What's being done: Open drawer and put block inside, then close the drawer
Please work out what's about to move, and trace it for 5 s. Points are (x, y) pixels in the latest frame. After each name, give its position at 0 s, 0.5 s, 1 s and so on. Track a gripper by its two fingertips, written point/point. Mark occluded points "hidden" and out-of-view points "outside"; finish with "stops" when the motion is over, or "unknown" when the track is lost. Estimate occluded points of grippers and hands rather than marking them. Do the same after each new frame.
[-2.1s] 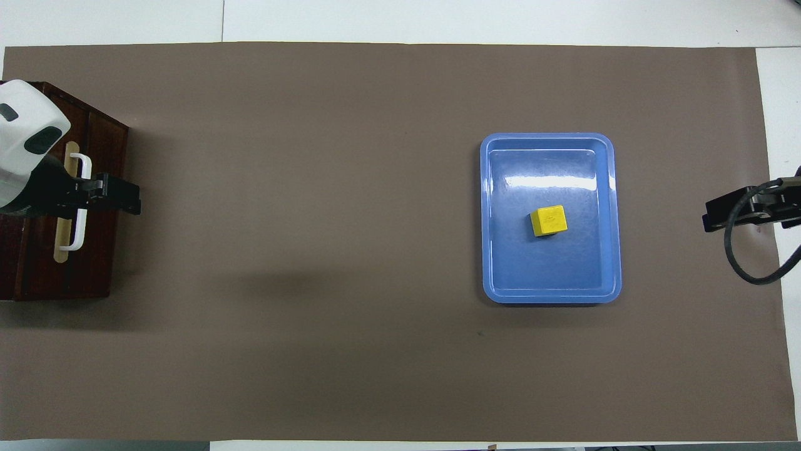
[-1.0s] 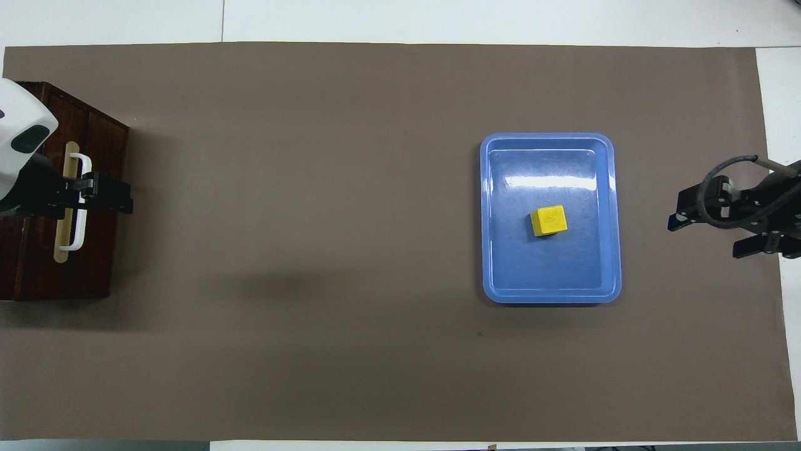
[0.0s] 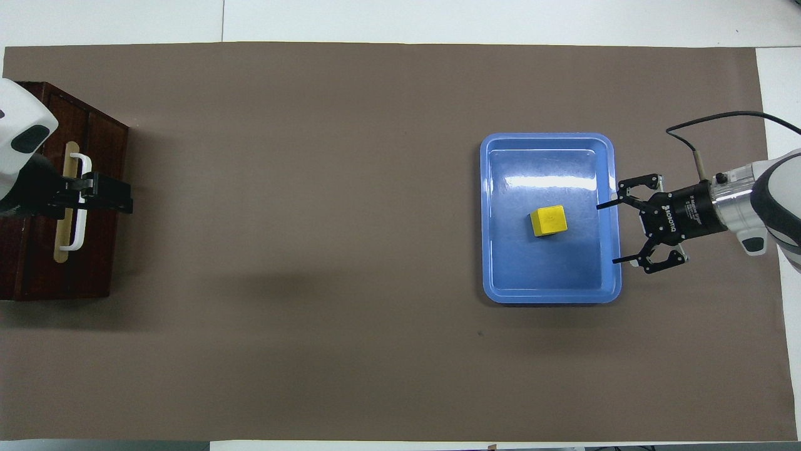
yellow block: (548, 220) (548, 220) (548, 220) (548, 220) (548, 220) (548, 218) (547, 213) (514, 203) (477, 192) (448, 193) (448, 193)
wooden drawer with white handle: (20, 197) (20, 197) (20, 197) (20, 197) (20, 197) (20, 197) (20, 197) (45, 197) (72, 198) (88, 198) (90, 198)
robot's left gripper: (123, 204)/(58, 210) (129, 204)/(63, 209) (123, 190)/(54, 186) (132, 180)/(71, 168) (113, 184)/(52, 172) (120, 192)/(61, 180) (134, 198)/(78, 185) (170, 202)/(115, 189) (190, 207)/(136, 193) (208, 211)/(156, 197) (209, 204)/(151, 193)
robot's right gripper: (613, 258)/(598, 209) (592, 246)/(578, 200) (573, 233)/(563, 189) (562, 234)/(552, 191) (558, 237)/(548, 193) (555, 231)/(547, 198) (554, 223)/(548, 198) (547, 205)/(541, 177) (489, 206)/(482, 172) (457, 208)/(450, 173) (458, 207)/(451, 173)

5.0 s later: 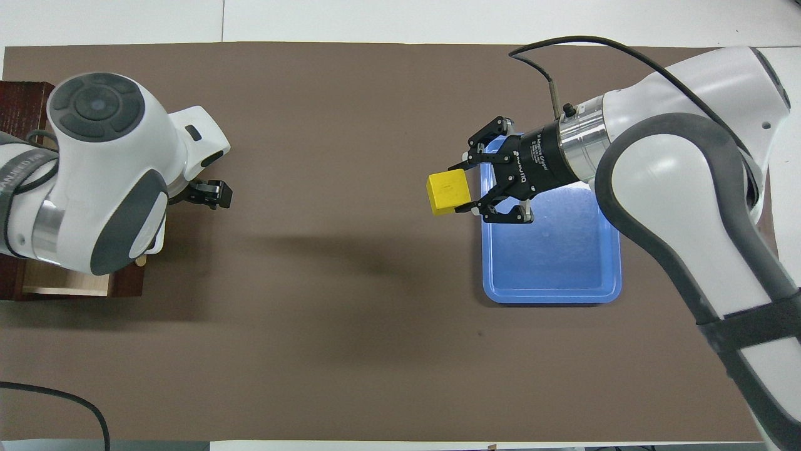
yellow block: (448, 193) (444, 193) (404, 199) (369, 209) (351, 214) (348, 215) (350, 211) (350, 208) (345, 203) (292, 188) (178, 174)
robot's left gripper: (209, 202)/(151, 192) (223, 175)/(164, 197) (280, 177)/(252, 233) (291, 175)/(287, 236) (317, 176)/(320, 235) (328, 181)/(332, 240) (333, 195)/(336, 230) (333, 194)/(336, 229) (329, 188)/(332, 223) (291, 171)/(290, 206) (157, 149)/(153, 182)
robot's right gripper: (458, 207)/(451, 173) (457, 207)/(451, 172) (412, 214)/(407, 178) (377, 225)/(374, 189) (359, 230)/(356, 194) (356, 233)/(352, 197) (358, 227)/(355, 191) (358, 226)/(355, 190) (365, 237)/(363, 176) (491, 202)/(474, 141) (618, 216)/(565, 180)

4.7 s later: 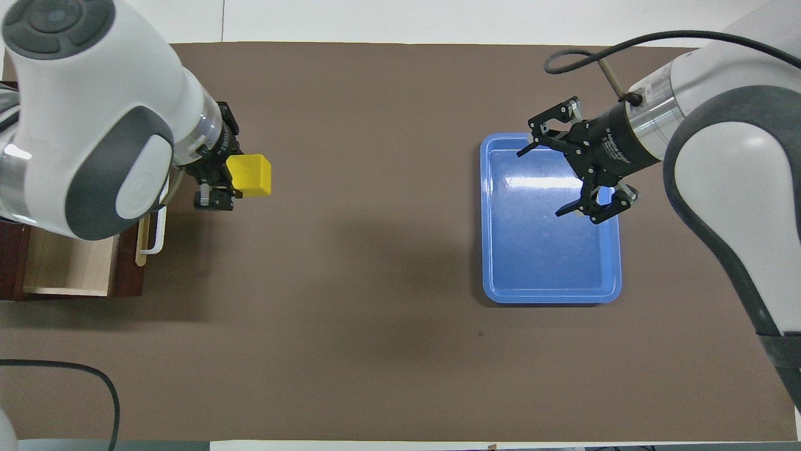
yellow block: (249, 175) (123, 173) (80, 184) (95, 193) (104, 198) (105, 200) (105, 200) (105, 200) hidden (68, 193) hidden
wooden drawer with white handle: (90, 198) (90, 198) (90, 198) (90, 198) (90, 198) (90, 198) (90, 198) (90, 198) (87, 198) (56, 197) (28, 197)
robot's left gripper: (235, 159)/(233, 192) (97, 149)/(90, 182) (67, 168)/(61, 201) (83, 175)/(79, 206) (97, 183)/(93, 213) (100, 179)/(94, 219) (87, 157)/(76, 213) (147, 156)/(137, 211) (148, 164)/(140, 216) (111, 162)/(104, 214) (50, 161)/(43, 213)
robot's right gripper: (558, 208)/(523, 155) (664, 213)/(601, 193) (772, 212)/(697, 213) (784, 237)/(708, 237) (771, 231)/(700, 229) (787, 222)/(712, 220) (786, 219)/(712, 217) (785, 215)/(711, 213) stops

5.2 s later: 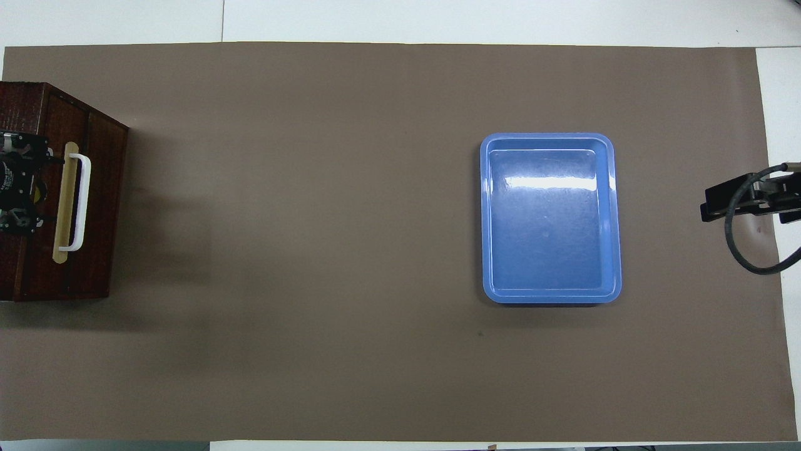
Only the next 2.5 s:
robot's left gripper: (50, 161)/(43, 213) (63, 155)/(52, 208) (123, 153)/(87, 200) (109, 186)/(47, 212) (121, 185)/(59, 204) (123, 198)/(59, 205)

